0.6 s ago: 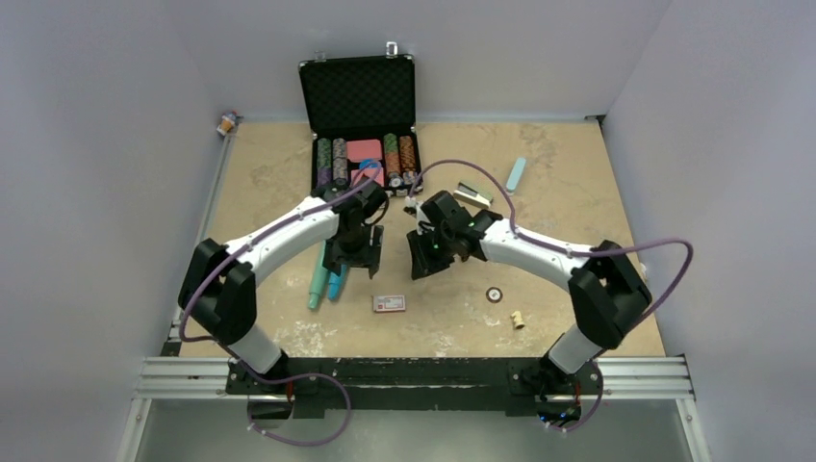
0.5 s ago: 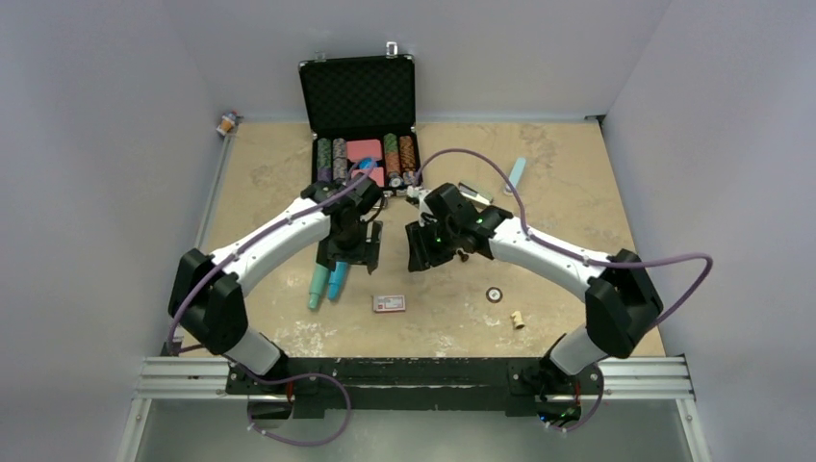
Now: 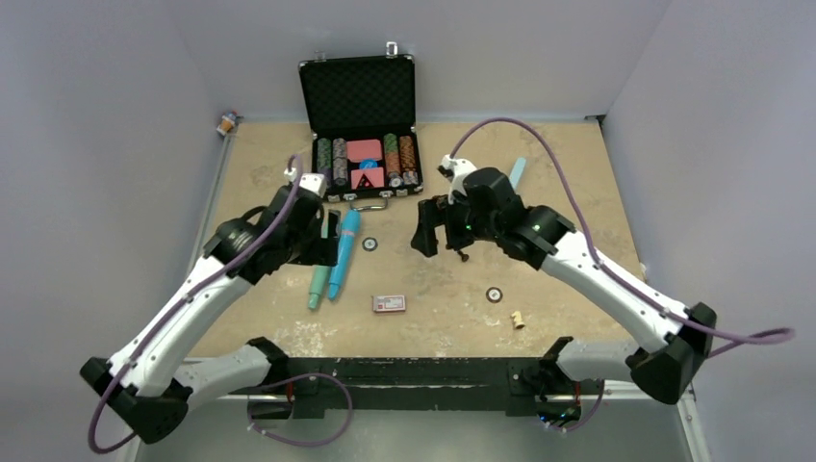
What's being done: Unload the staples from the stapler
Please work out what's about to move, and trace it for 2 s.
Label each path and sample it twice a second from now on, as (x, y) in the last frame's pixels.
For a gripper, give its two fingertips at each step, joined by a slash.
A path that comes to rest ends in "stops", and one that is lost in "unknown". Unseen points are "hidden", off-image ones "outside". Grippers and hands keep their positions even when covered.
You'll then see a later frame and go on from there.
robot's left gripper: (299, 248)/(335, 252) (271, 227)/(314, 234) (268, 226)/(309, 228) (270, 221)/(307, 222) (268, 215)/(304, 215)
robot's right gripper: (413, 242)/(446, 230) (463, 221)/(493, 216) (473, 206)/(503, 206) (466, 227)/(494, 225) (449, 240)/(477, 240)

